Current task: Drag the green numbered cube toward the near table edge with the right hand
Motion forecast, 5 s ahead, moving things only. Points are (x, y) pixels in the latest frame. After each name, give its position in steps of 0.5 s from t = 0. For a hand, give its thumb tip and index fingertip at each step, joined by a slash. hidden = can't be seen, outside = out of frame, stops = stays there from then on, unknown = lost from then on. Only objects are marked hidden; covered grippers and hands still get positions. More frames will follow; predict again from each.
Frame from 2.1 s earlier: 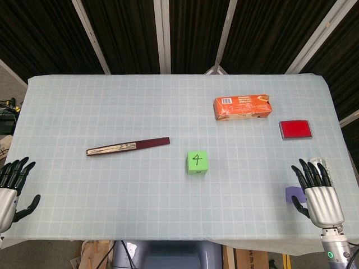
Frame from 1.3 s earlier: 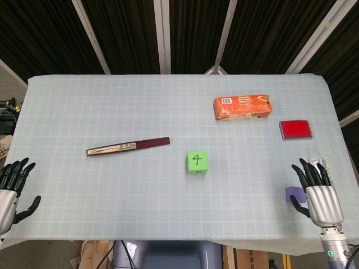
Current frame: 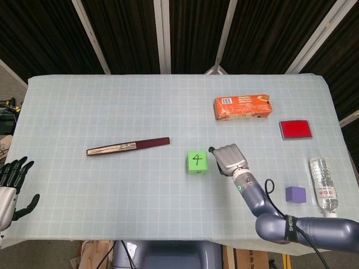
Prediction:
green numbered cube: (197, 163) (197, 161) (197, 162) (197, 162) (196, 163) (195, 163) (195, 164) (196, 164) (197, 166) (197, 169) (197, 173)
right robot hand: (218, 163)/(210, 150) (213, 160)/(205, 147) (212, 157)/(206, 144) (210, 159)/(203, 146) (209, 161)/(202, 148) (210, 162)/(203, 149) (207, 161)/(200, 149) (205, 162)/(198, 150) (208, 164)/(201, 153) (212, 168)/(205, 158) (215, 174)/(207, 164)

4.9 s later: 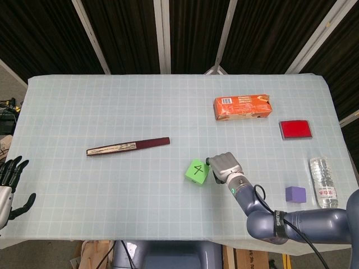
green numbered cube: (197, 172) (195, 177) (194, 179) (193, 183) (192, 185) (189, 186) (188, 187) (183, 187) (180, 187) (177, 186) (177, 186)
right robot hand: (215, 172)/(208, 163) (215, 180)/(207, 171) (215, 186)/(208, 177) (214, 195)/(205, 187) (212, 203)/(203, 196) (207, 205)/(198, 199) (204, 206)/(194, 200) (195, 207)/(185, 201) (187, 207)/(177, 202) (183, 204)/(174, 198) (203, 200)/(192, 193)

